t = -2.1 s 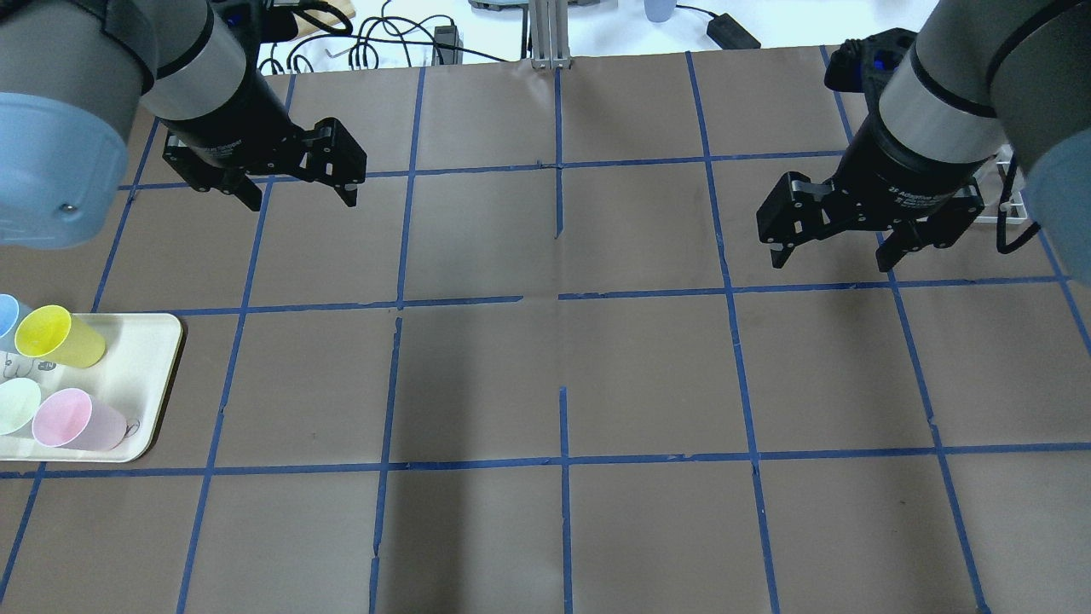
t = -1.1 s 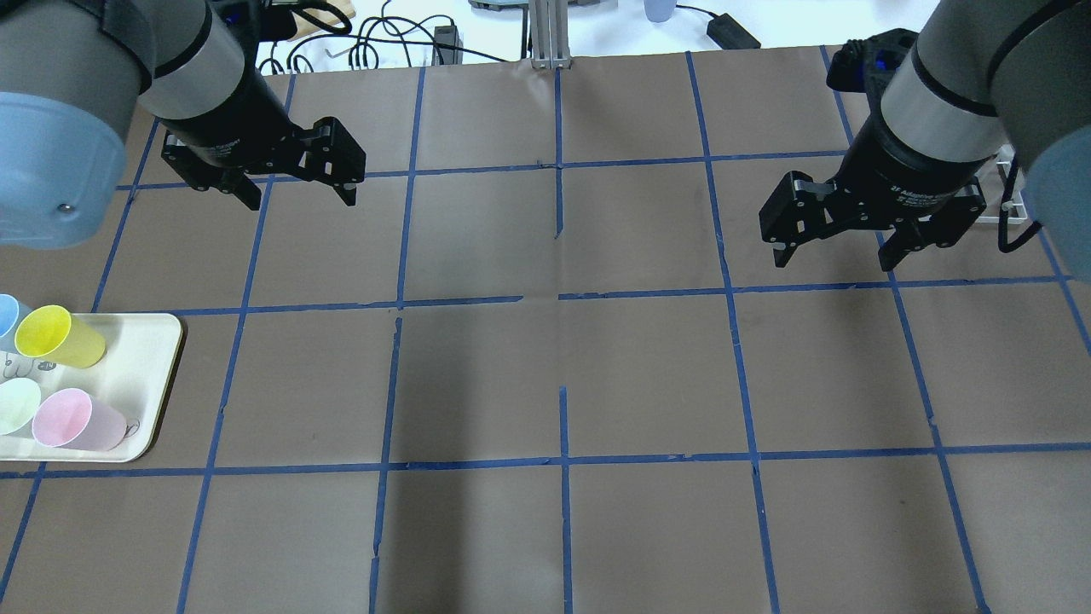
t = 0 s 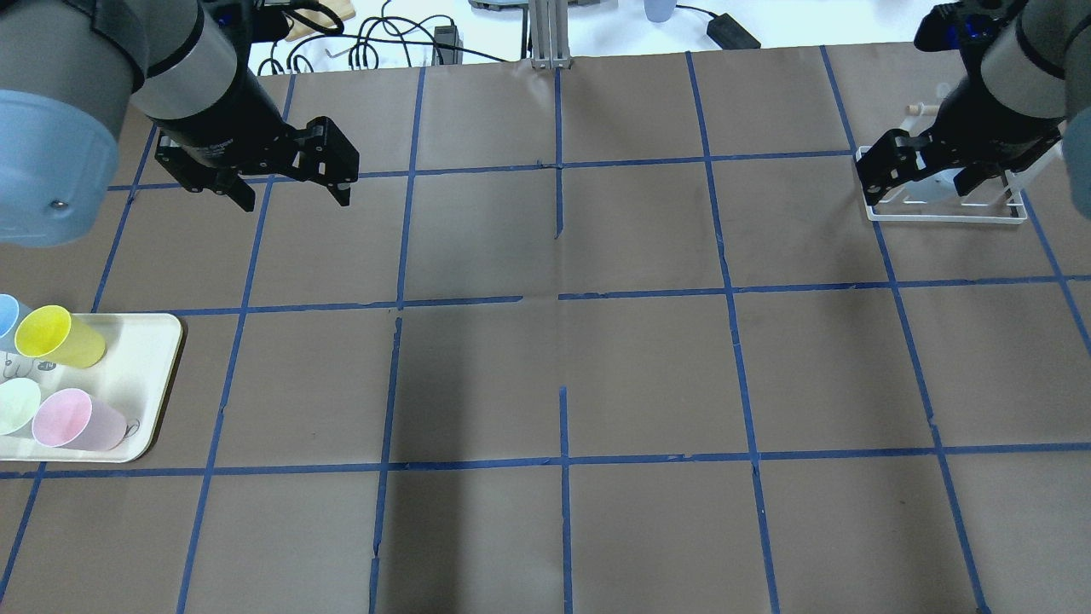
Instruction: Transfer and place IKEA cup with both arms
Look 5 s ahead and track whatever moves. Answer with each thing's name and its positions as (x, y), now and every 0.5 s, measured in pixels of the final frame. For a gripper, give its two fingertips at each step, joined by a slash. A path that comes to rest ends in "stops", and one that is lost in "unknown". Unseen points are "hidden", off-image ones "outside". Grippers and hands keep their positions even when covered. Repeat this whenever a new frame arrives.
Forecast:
robot's right gripper: (872, 196)/(956, 187) (909, 174)/(984, 156) (934, 185)/(1002, 161) (933, 186)/(998, 161) (926, 193)/(989, 169) (922, 196)/(983, 173) (923, 194)/(982, 171) (926, 193)/(978, 173) (929, 187)/(980, 167) (927, 185)/(978, 166) (922, 182)/(972, 163)

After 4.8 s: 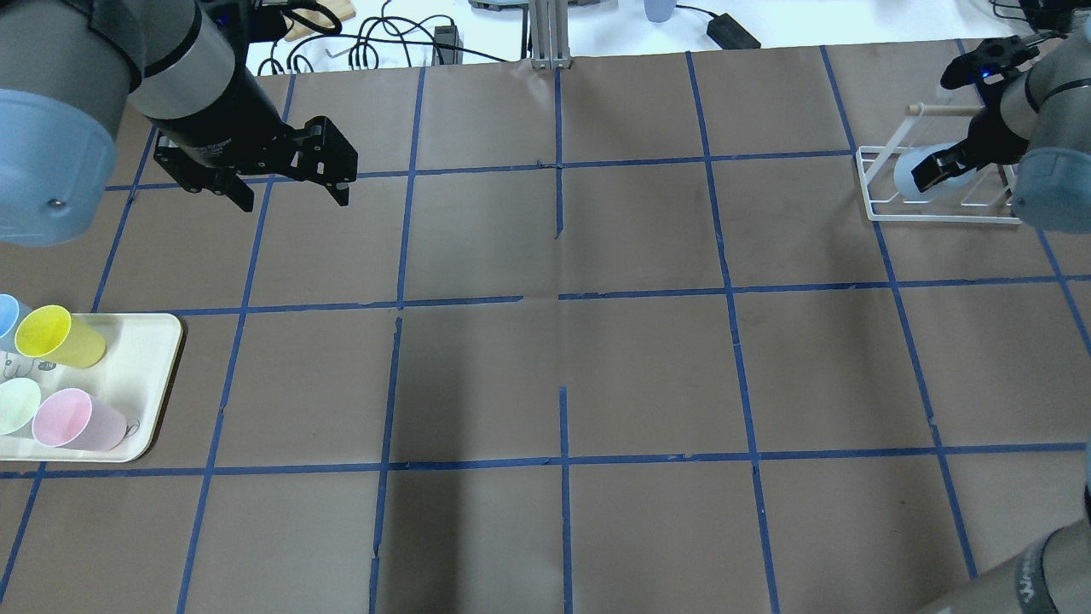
light blue plastic cup: (932, 174) (936, 176) (949, 165) (962, 155) (963, 146) (876, 142) (746, 127) (684, 104) (652, 106) (627, 125) (603, 140)
robot's left gripper: (255, 203)/(341, 197) (255, 203)/(341, 197) (255, 203)/(341, 197) (255, 203)/(341, 197) (264, 206)/(348, 196) (280, 216)/(348, 178) (295, 209)/(346, 158) (346, 208)/(373, 150) (425, 196)/(435, 128) (483, 163)/(486, 92) (533, 154)/(544, 86)
robot's right gripper: (924, 183)/(974, 164) (923, 181)/(970, 163) (932, 175)/(975, 158) (947, 156)/(992, 139) (967, 148)/(1017, 129) (877, 146)/(919, 132) (748, 119)/(774, 133) (690, 76)/(695, 119) (670, 85)/(662, 136) (647, 106)/(636, 158) (614, 122)/(607, 174)

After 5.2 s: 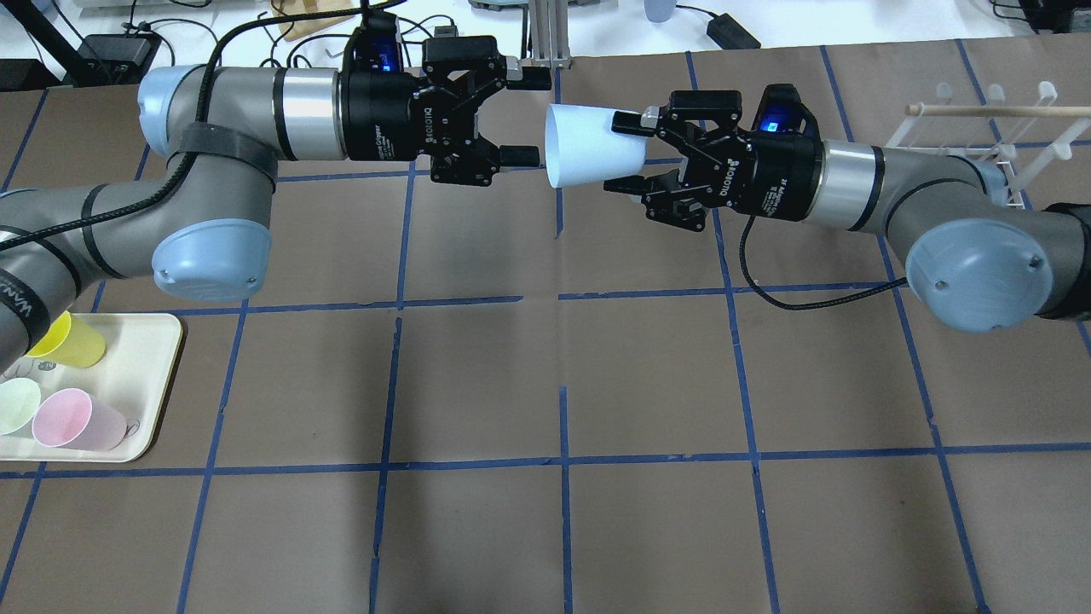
light blue plastic cup: (595, 145) (593, 148) (589, 150) (584, 152) (583, 154) (581, 155) (560, 150) (499, 145) (410, 189) (260, 227) (134, 271)
robot's left gripper: (539, 152)/(550, 82) (555, 162)/(568, 86) (570, 172)/(586, 96) (588, 146)/(593, 125) (585, 132)/(586, 126) (582, 129)/(583, 124) (563, 120)/(564, 116) (506, 121)/(507, 118) (429, 175)/(432, 173) (286, 225)/(289, 225) (160, 265)/(163, 265)
robot's right gripper: (612, 124)/(605, 177) (610, 127)/(604, 180) (602, 129)/(596, 183) (599, 127)/(593, 182) (599, 126)/(593, 181) (610, 112)/(600, 193) (645, 93)/(634, 177) (681, 109)/(696, 187) (715, 152)/(762, 216) (742, 202)/(821, 237) (786, 218)/(882, 229)

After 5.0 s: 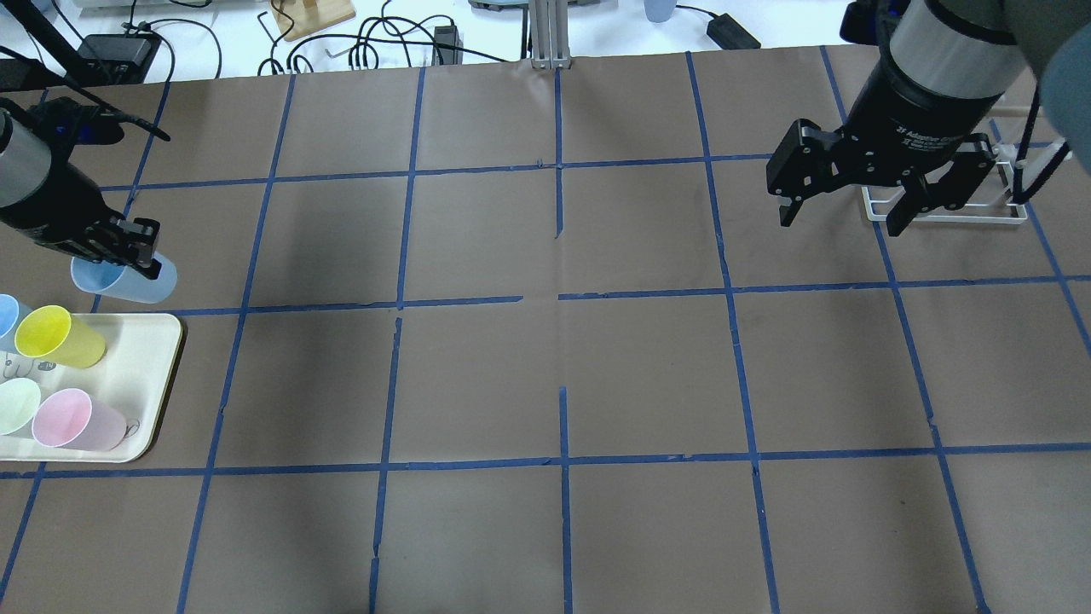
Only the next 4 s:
light blue plastic cup: (124, 275) (100, 305) (96, 319) (96, 332) (111, 334) (128, 335) stops
robot's left gripper: (155, 268)/(158, 268) (123, 300)/(126, 300) (106, 323)/(109, 322) (115, 328)/(118, 328) (122, 332)/(126, 332) (93, 326)/(143, 326) (79, 321)/(141, 321) (85, 286)/(151, 287) (159, 244)/(236, 243)
robot's right gripper: (787, 219)/(884, 229) (800, 229)/(901, 234) (785, 242)/(884, 245) stops

